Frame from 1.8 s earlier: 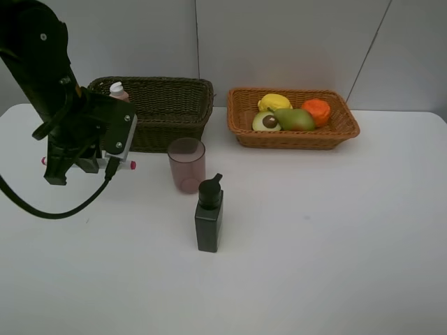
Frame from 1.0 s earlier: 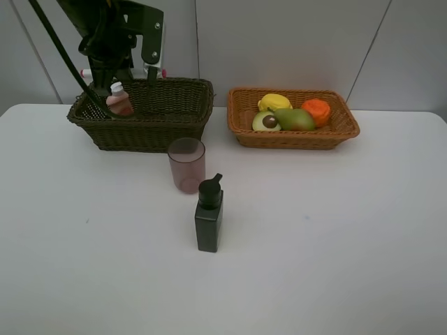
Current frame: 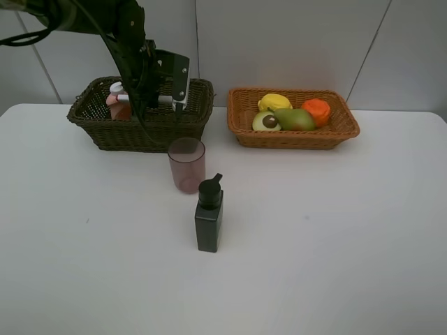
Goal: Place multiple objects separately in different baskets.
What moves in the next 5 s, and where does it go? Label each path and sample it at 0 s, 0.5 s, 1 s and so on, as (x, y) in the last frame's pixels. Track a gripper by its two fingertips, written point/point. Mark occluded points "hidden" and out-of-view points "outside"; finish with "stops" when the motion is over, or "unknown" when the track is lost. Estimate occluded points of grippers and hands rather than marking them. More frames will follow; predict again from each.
black robot gripper: (151, 108)/(152, 103) (150, 113)/(154, 101) (149, 116)/(156, 95) (146, 102)/(153, 81) (136, 77)/(143, 58) (125, 97)/(128, 79) (119, 121)/(119, 103) (139, 138)/(142, 119) (167, 159)/(173, 140) (171, 154)/(183, 146) (167, 150)/(189, 151)

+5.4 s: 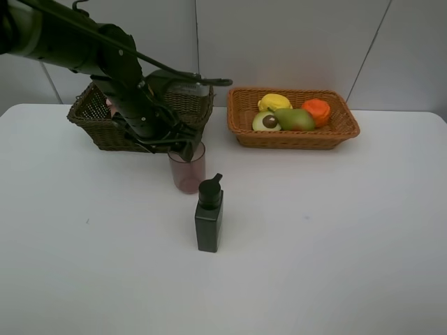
translucent pink cup: (187, 165) (187, 166) (187, 166) (187, 168) (188, 169) (188, 170) (188, 171) (193, 168) (192, 147) (192, 126) (173, 103)
black robot gripper: (156, 153)/(189, 162) (156, 157)/(189, 166) (155, 161)/(188, 169) (152, 162)/(185, 170) (162, 165)/(186, 172) (173, 167)/(190, 172) (179, 167)/(195, 168) (183, 163)/(200, 155) (181, 142)/(196, 133) (178, 122)/(193, 110) (159, 99)/(175, 86)

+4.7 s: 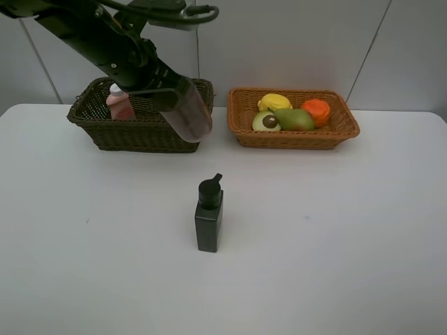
translucent pink cup: (185, 112) (163, 96) (145, 85) (143, 89) (143, 91) (143, 90) (144, 89) (157, 99) (171, 108) (174, 110) (174, 110)
black robot gripper: (171, 107)/(187, 94) (150, 93)/(165, 80) (132, 82)/(146, 69) (131, 89)/(143, 75) (131, 91)/(143, 77) (131, 90)/(148, 76) (126, 90)/(145, 75) (114, 91)/(142, 80) (103, 93)/(139, 85) (111, 113)/(150, 109) (145, 125)/(186, 134)

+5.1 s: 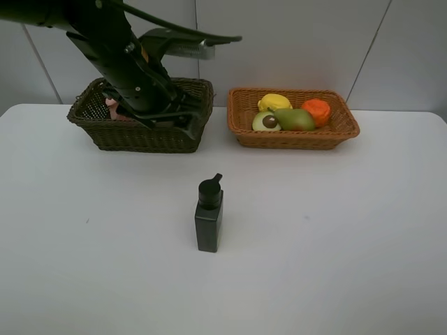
black robot gripper: (154, 128)/(194, 140) (184, 147)/(231, 154) (197, 167)/(248, 177) (183, 178)/(237, 184) (180, 190)/(234, 196) (185, 205)/(238, 213) (189, 217)/(239, 228) (186, 215)/(235, 231) (192, 216)/(230, 229) (200, 219)/(227, 226) (200, 219)/(227, 226)

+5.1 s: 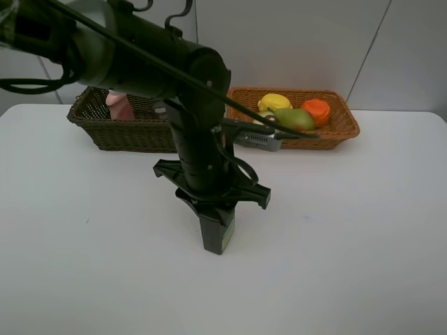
black pump bottle: (217, 216) (209, 181) (182, 123) (157, 68) (144, 81) (136, 85) (136, 91) (137, 93) (136, 96) (134, 98) (136, 100)
pink bottle with white cap: (120, 106) (120, 106) (120, 106) (120, 106) (120, 106) (120, 106) (120, 106) (120, 106) (120, 106) (117, 106) (110, 108)
black robot gripper: (200, 219)/(227, 226) (191, 183)/(220, 191) (166, 123)/(194, 127) (141, 66)/(168, 67) (130, 79)/(153, 78) (123, 84)/(145, 83) (122, 89)/(145, 87) (124, 90)/(145, 88) (122, 91)/(145, 87) (112, 90)/(146, 85) (106, 89)/(149, 84)

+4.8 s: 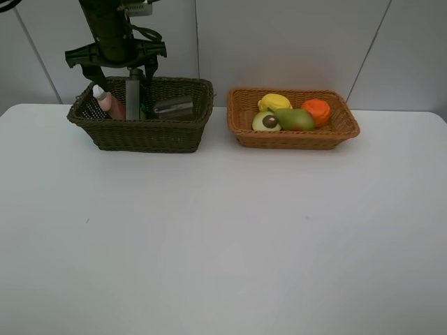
black robot gripper: (106, 89)/(149, 84) (103, 83)/(148, 80) (95, 64)/(145, 69) (40, 75)/(103, 85) (5, 136)/(16, 149) outside outside outside outside outside outside

